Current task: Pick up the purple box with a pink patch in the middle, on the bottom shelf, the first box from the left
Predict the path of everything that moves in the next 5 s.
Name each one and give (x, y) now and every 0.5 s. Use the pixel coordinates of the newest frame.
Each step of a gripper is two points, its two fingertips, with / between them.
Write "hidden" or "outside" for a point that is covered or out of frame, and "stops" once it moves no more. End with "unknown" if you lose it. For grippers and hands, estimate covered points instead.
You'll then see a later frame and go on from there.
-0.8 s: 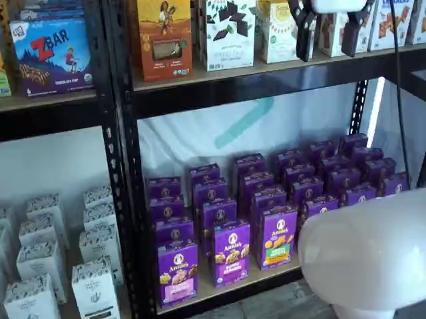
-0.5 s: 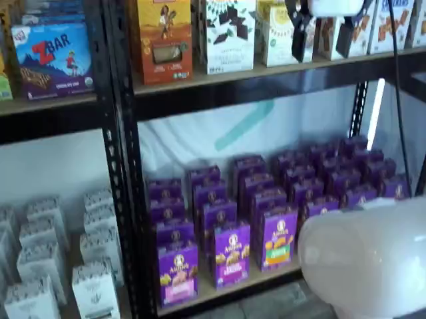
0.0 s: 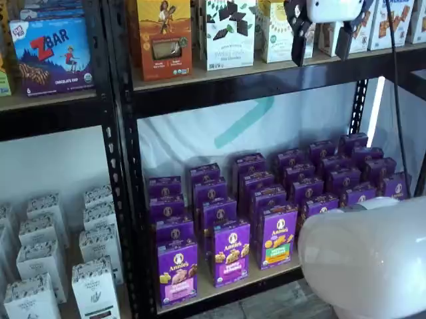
white gripper with black fingers: (298, 65)/(341, 60) (293, 87)/(336, 82) (288, 110)/(329, 104) (283, 133)/(322, 128) (276, 152)/(314, 146) (269, 168)/(306, 162) (268, 179)/(304, 173) (264, 189)/(300, 182) (256, 203)/(292, 196) (246, 220)/(282, 214) (237, 238)/(271, 231)

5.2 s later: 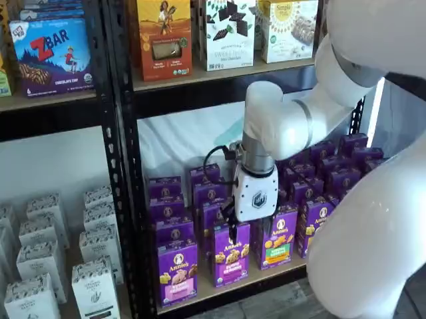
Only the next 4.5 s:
white gripper with black fingers: (233, 245)/(267, 238) (230, 255)/(265, 249) (228, 266)/(262, 259) (222, 264)/(255, 257) (216, 263)/(247, 256) (210, 262)/(240, 254) (204, 253)/(233, 246) (200, 246)/(227, 239) (195, 244)/(223, 236) (190, 245)/(218, 237)

